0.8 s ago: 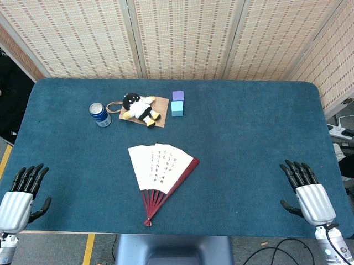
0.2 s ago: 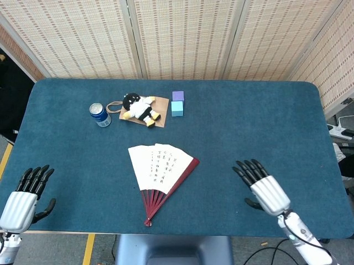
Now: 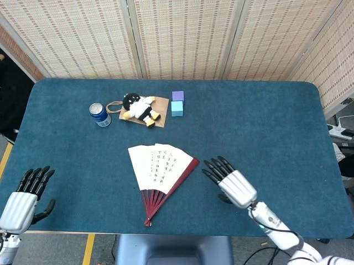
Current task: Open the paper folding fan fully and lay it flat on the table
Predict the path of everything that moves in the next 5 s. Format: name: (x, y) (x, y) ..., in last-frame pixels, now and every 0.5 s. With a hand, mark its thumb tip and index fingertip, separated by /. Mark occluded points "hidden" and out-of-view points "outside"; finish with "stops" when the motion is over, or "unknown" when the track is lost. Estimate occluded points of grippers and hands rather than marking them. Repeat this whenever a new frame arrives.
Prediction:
white paper folding fan with red ribs: (160, 176) (160, 176) (160, 176) (158, 174) (153, 169) (150, 168) (132, 166) (115, 165) (109, 163) (116, 151) (124, 140)
left robot hand: (54, 200)/(54, 171) (50, 199)/(50, 170) (46, 197)/(44, 168) (39, 194)/(36, 165) (39, 194)/(36, 167) (60, 188)/(63, 173) (88, 187)/(91, 170) (108, 187)/(104, 172) (109, 180)/(100, 167) (91, 171)/(89, 157) (73, 164)/(77, 149)
right robot hand: (219, 195)/(202, 170) (191, 189)/(177, 165) (171, 185)/(160, 162) (169, 184)/(159, 162) (164, 178)/(154, 156) (152, 167)/(144, 144) (137, 160)/(129, 135) (122, 157)/(114, 131) (116, 154)/(110, 129) (126, 153)/(119, 126) (141, 158)/(131, 130)

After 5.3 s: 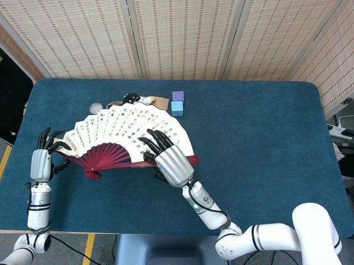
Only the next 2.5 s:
white paper folding fan with red ribs: (127, 138) (134, 159) (142, 169) (147, 177) stops
left robot hand: (69, 160)/(71, 149) (73, 172)/(76, 151) (76, 183)/(79, 152) (76, 193)/(83, 160) (68, 186)/(72, 157) (56, 175)/(60, 149)
right robot hand: (149, 165)/(138, 139) (169, 172)/(158, 148) (182, 185)/(168, 162) (204, 199)/(184, 171) (226, 199)/(209, 164) (250, 198)/(238, 161)

